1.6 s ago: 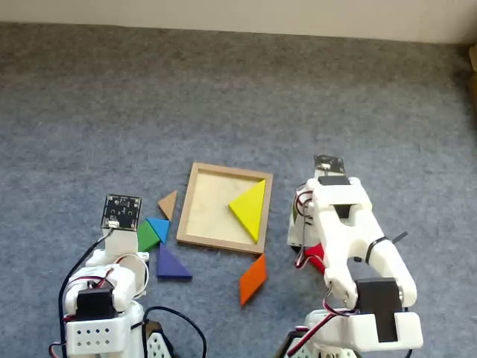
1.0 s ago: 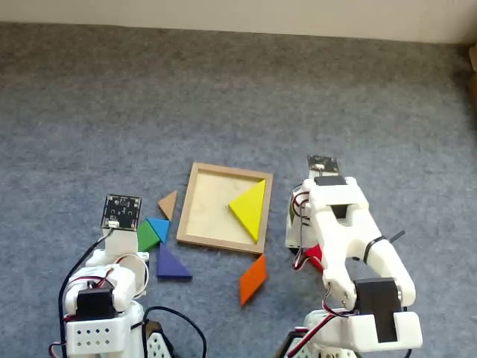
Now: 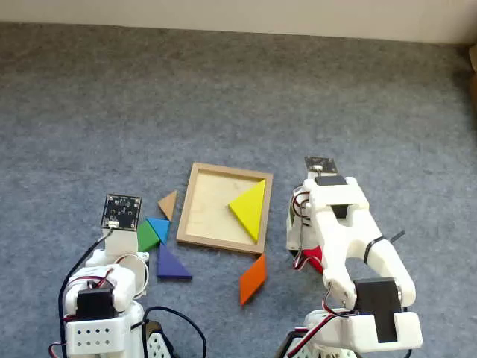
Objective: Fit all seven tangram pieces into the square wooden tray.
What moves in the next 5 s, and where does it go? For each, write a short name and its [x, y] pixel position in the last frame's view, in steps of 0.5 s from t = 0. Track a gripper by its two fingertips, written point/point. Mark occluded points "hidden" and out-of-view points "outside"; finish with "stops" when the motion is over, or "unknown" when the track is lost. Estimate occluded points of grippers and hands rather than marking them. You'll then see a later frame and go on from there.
red large triangle: [323, 254] [319, 250] [316, 245] [313, 242] [313, 242] [313, 242] [314, 239] [314, 237] [315, 234] [315, 233] [315, 230]
right gripper: [306, 251]/[335, 249] [304, 244]/[333, 246] [301, 238]/[330, 243] [299, 233]/[328, 240] [299, 233]/[328, 242] [299, 232]/[328, 240] [300, 229]/[328, 236] [300, 226]/[328, 233] stops

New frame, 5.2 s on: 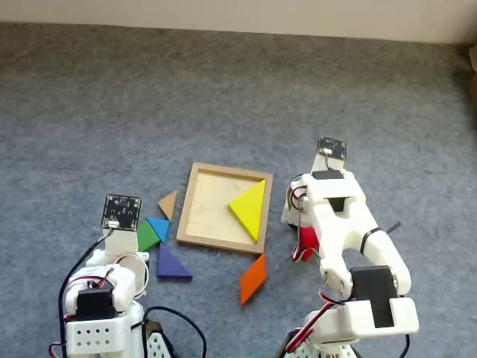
red large triangle: [315, 229] [315, 225] stops
right gripper: [300, 225]/[329, 230] [302, 224]/[329, 227] [300, 217]/[328, 223] [300, 207]/[328, 218] [300, 206]/[328, 216] [300, 205]/[329, 214] [299, 207]/[328, 214] [298, 210]/[327, 216] stops

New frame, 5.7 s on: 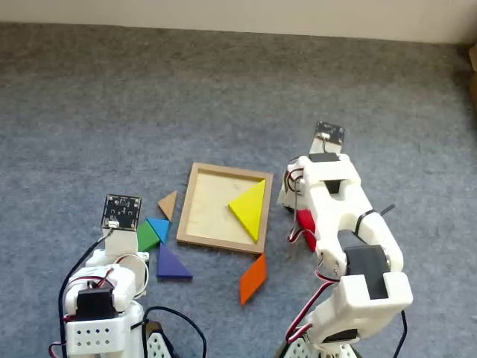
red large triangle: [315, 220] [310, 213] [301, 204] [280, 201] [259, 198] [241, 195] [237, 188] [234, 181] [231, 181] [230, 187] [230, 187]
right gripper: [300, 209]/[326, 215] [297, 203]/[322, 207] [289, 196]/[313, 197] [268, 200]/[288, 192] [248, 204]/[263, 188] [231, 206]/[243, 183] [229, 200]/[244, 178] [227, 193]/[244, 174] [225, 193]/[243, 174] [223, 198]/[241, 177] [230, 203]/[249, 183]

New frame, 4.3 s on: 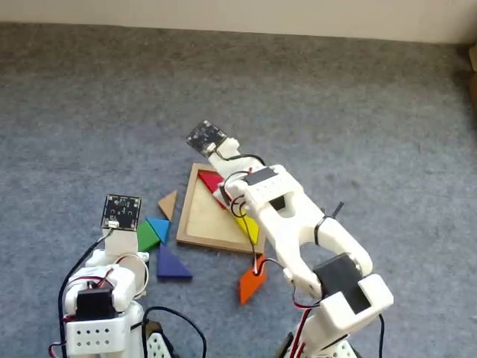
orange parallelogram: [253, 280] [253, 280] [253, 280] [253, 280] [253, 280] [253, 280] [254, 281] [259, 280] [266, 266] [264, 238] [237, 213]
right gripper: [224, 198]/[241, 178] [223, 198]/[241, 176] [240, 209]/[261, 194] [254, 225]/[278, 217] [253, 252]/[279, 248] [248, 270]/[275, 270] [240, 279]/[267, 280] [248, 274]/[270, 277] [256, 259]/[277, 261] [253, 232]/[275, 233] [226, 210]/[247, 209]

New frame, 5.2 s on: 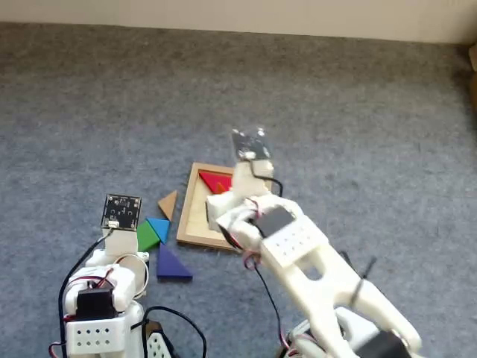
orange parallelogram: [223, 209] [215, 205] [207, 208] [204, 210] [203, 212] [200, 207] [201, 198] [203, 195] stops
right gripper: [212, 207]/[233, 204] [206, 206]/[226, 203] [197, 208]/[219, 205] [198, 197]/[222, 192] [205, 215]/[227, 210] [203, 223]/[221, 218] [200, 217]/[214, 213] [206, 205]/[219, 202] [205, 197]/[218, 194] [207, 203]/[220, 200] [206, 202]/[219, 199]

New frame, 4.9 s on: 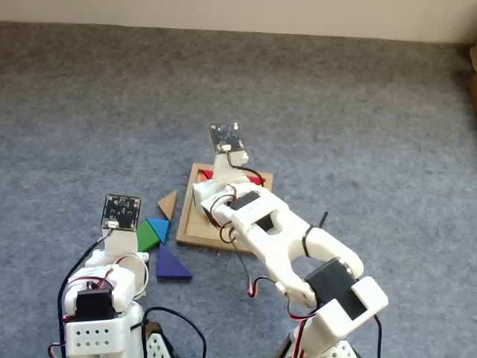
left gripper: [125, 267]/[131, 267] [125, 267]/[131, 267] [125, 267]/[131, 267] [125, 267]/[131, 267] [125, 267]/[131, 267] [125, 267]/[131, 267] [125, 267]/[131, 267] [122, 252]/[128, 253] [112, 221]/[118, 224] [116, 233]/[123, 235] [121, 245]/[130, 247]
right gripper: [208, 204]/[221, 201] [198, 195]/[211, 192] [215, 192]/[227, 190] [253, 195]/[263, 195] [288, 198]/[295, 200] [296, 211]/[303, 212] [302, 242]/[309, 244] [306, 261]/[312, 263] stops

